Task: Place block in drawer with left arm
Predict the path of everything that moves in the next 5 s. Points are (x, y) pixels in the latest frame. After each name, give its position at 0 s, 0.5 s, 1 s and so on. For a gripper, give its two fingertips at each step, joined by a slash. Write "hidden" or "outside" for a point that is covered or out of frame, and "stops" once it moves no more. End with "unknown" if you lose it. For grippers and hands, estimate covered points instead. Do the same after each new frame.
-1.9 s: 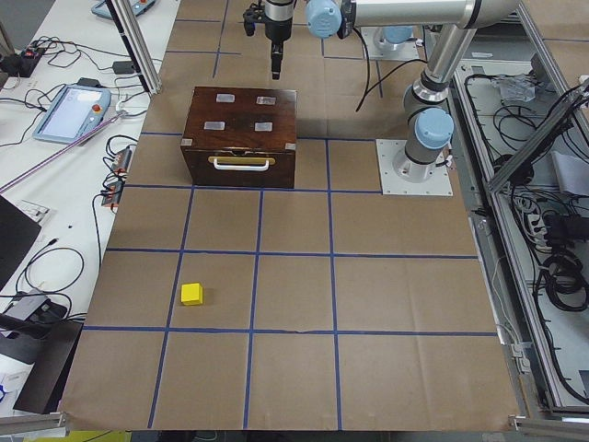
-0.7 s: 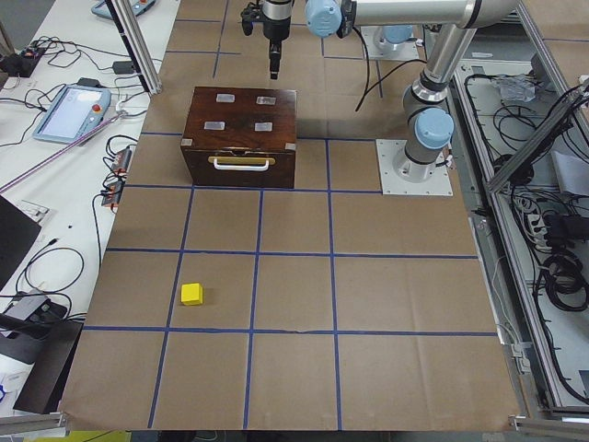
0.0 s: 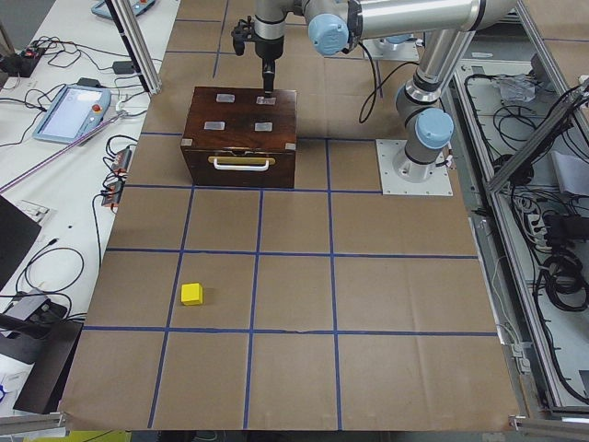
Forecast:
robot's left gripper: (268, 98)/(268, 78) (262, 125)/(263, 101) (265, 153)/(266, 125) (259, 166)/(261, 138) (255, 175)/(256, 146) (252, 182)/(253, 154) (248, 188)/(250, 160) (242, 189)/(245, 163) (242, 192)/(244, 165) stops

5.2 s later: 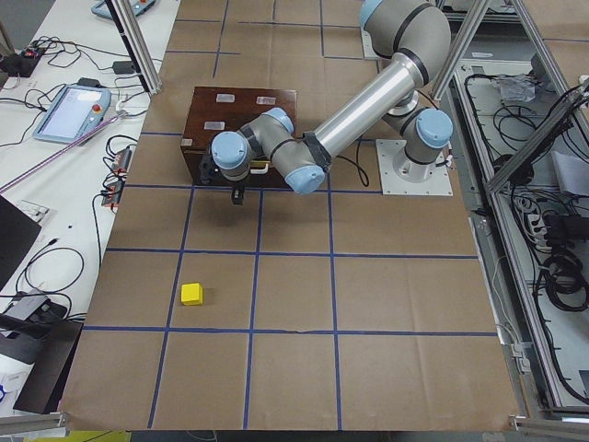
wooden drawer with white handle: (239, 164) (238, 167) (237, 170) (237, 174) (236, 175) stops
robot's left gripper: (241, 197)/(243, 171) (240, 205)/(242, 178) (239, 212)/(240, 185) (239, 222)/(239, 194) (237, 228)/(238, 200) (235, 231)/(237, 204) (235, 233)/(237, 205) (234, 235)/(236, 207) (229, 232)/(232, 204) (213, 238)/(217, 209) (190, 259)/(197, 229)

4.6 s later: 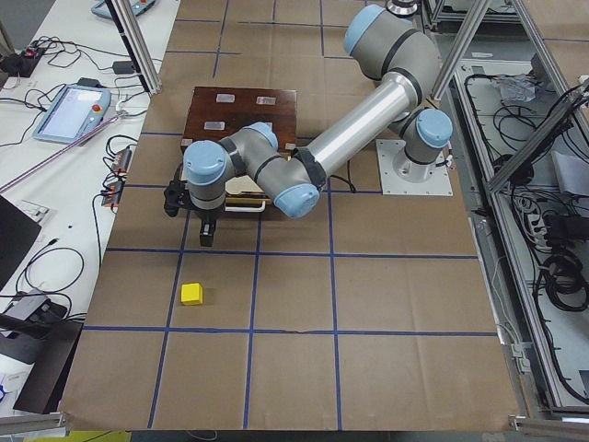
yellow block: (191, 294) (191, 294) (191, 294) (191, 294) (192, 294) (192, 295) (195, 278) (207, 254) (230, 219) (244, 185) (254, 165)
robot's left gripper: (210, 240)/(215, 211) (188, 261)/(195, 232) (183, 290)/(189, 259) (186, 305)/(190, 275) (190, 310)/(194, 282) (190, 304)/(193, 287) (186, 296)/(189, 278) (206, 264)/(209, 246) (232, 230)/(233, 212) (243, 182)/(245, 167) (254, 177)/(255, 163)

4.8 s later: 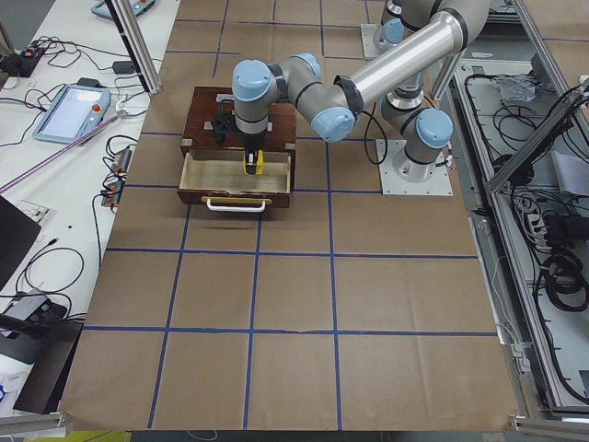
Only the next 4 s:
yellow block: (253, 162) (254, 170) (256, 177) (254, 179) stops
robot's left gripper: (252, 173)/(253, 158) (257, 181)/(258, 167) (255, 179)/(256, 165) (251, 177)/(252, 153) (258, 151)/(258, 127) (266, 102)/(262, 79) (274, 80)/(272, 60) (278, 74)/(277, 55) (277, 74)/(277, 55)

